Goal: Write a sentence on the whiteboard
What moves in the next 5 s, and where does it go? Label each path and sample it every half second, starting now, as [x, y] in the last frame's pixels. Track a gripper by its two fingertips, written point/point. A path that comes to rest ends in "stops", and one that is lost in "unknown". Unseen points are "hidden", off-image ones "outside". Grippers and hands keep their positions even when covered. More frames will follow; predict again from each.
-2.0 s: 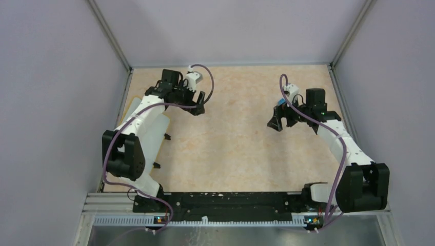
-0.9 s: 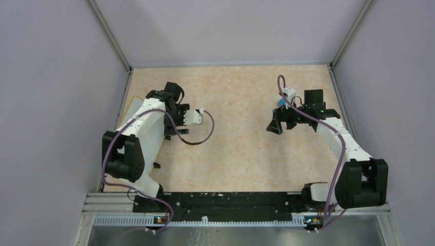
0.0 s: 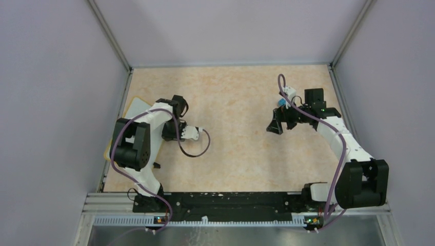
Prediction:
yellow-framed whiteboard: [140, 135] [147, 134] [169, 130] [194, 126] [200, 128] stops
robot's left gripper: [169, 136]/[167, 141] [175, 138]/[175, 139] [199, 134]/[199, 135] [224, 137]/[223, 138] [241, 135]/[232, 148] [223, 95]/[228, 113] [192, 84]/[208, 94] [196, 90]/[211, 99] [197, 92]/[212, 101] [200, 92]/[214, 102] [206, 93]/[216, 107]
robot's right gripper: [267, 129]/[278, 120] [267, 129]/[279, 120] [270, 127]/[281, 119] [274, 125]/[287, 118] [275, 123]/[288, 117] [269, 121]/[281, 113] [285, 124]/[299, 117] [300, 121]/[311, 117] [306, 119]/[313, 117] [309, 119]/[310, 119] [301, 113]/[302, 113]

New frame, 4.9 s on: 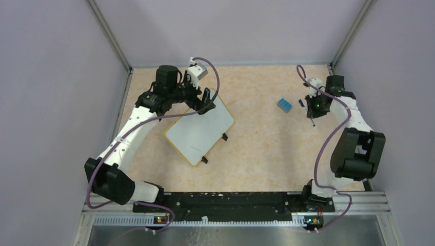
white marker pen: [308, 113] [265, 123] [252, 140] [251, 145] [252, 147] [246, 128] [244, 126] [245, 127] [246, 128] stops
dark blue marker cap: [301, 103] [256, 113] [241, 131] hidden hidden [233, 126] [234, 127] [235, 128] [236, 129] stops
robot's left gripper: [203, 93]/[215, 105] [220, 98]/[221, 120] [239, 126]/[230, 140] [240, 128]/[237, 133] [236, 138]/[235, 140] [234, 132]/[234, 134] [234, 132]/[234, 133] [236, 132]/[236, 133] [237, 133]/[237, 134] stops
robot's right gripper: [308, 116]/[308, 116] [267, 126]/[267, 125] [253, 141]/[253, 141] [250, 145]/[251, 145] [252, 138]/[254, 131] [255, 121]/[259, 112] [250, 130]/[252, 121] [247, 130]/[248, 126] stops

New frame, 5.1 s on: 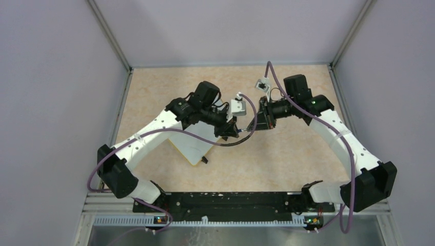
yellow-framed whiteboard: [200, 128] [200, 128] [200, 128] [200, 128] [200, 128] [200, 128] [200, 128] [200, 128] [201, 128] [202, 129] [211, 133]
white marker pen: [249, 129] [270, 111] [274, 111] [275, 112] [275, 113] [273, 113] [274, 113] [275, 110] [287, 108] [289, 109] [290, 111]
dark blue marker cap: [238, 130] [230, 137] [235, 152] hidden hidden [235, 166] stops
robot's left gripper: [238, 134]/[238, 135] [230, 140]/[230, 141] [235, 159]/[235, 160] [234, 162]/[234, 163] [235, 165]/[235, 166] [235, 164]/[235, 169] [233, 141]/[234, 152] [229, 128]/[225, 140] [231, 134]/[226, 143] [226, 137]/[225, 140] [236, 146]/[235, 147]
robot's right gripper: [247, 128]/[248, 128] [270, 111]/[271, 110] [274, 113]/[274, 112] [274, 112]/[275, 112] [274, 113]/[274, 112] [273, 113]/[274, 113] [273, 112]/[274, 112] [275, 109]/[275, 109] [285, 108]/[286, 108] [287, 109]/[287, 109] [289, 111]/[290, 111]

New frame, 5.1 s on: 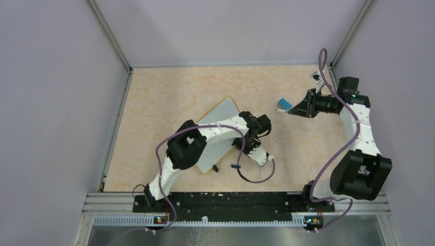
white marker pen: [290, 111] [289, 109] [281, 103] [266, 102] [258, 113] [246, 123] hidden hidden hidden [213, 138] [213, 139]
robot's left gripper: [239, 148]/[238, 149] [251, 146]/[240, 157] [230, 99]/[231, 119] [203, 115]/[209, 122] [211, 123]/[211, 123] [214, 121]/[215, 122] [196, 113]/[200, 118] [195, 121]/[197, 124] [196, 124]/[196, 124] [196, 128]/[197, 129] [197, 128]/[197, 129]
robot's right gripper: [289, 111]/[290, 111] [290, 111]/[290, 110] [279, 103]/[280, 102] [267, 101]/[268, 100] [260, 109]/[261, 108] [248, 122]/[248, 121] [232, 128]/[232, 127] [212, 140]/[212, 138] [209, 136]/[210, 135] [214, 139]/[214, 137] [209, 139]/[209, 137]

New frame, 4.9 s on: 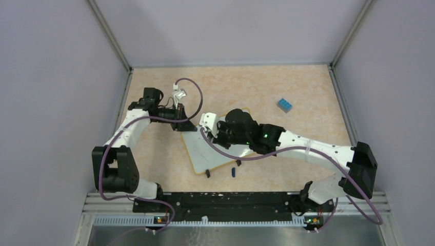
robot's right gripper: [209, 139]/[209, 137] [206, 137]/[206, 136] [206, 136]/[206, 135] [203, 134]/[204, 133] [198, 136]/[199, 135] [198, 138]/[199, 137] [202, 143]/[202, 142] stops

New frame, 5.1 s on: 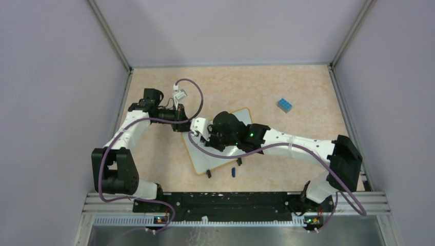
robot's right gripper: [206, 143]/[207, 141] [208, 140]/[208, 139] [206, 139]/[206, 138] [204, 140]/[204, 138] [206, 138]/[206, 137] [207, 138]/[208, 137] [208, 143]/[208, 142] [212, 135]/[212, 133] [212, 134]/[213, 133] [211, 135]/[212, 134] [208, 137]/[209, 136]

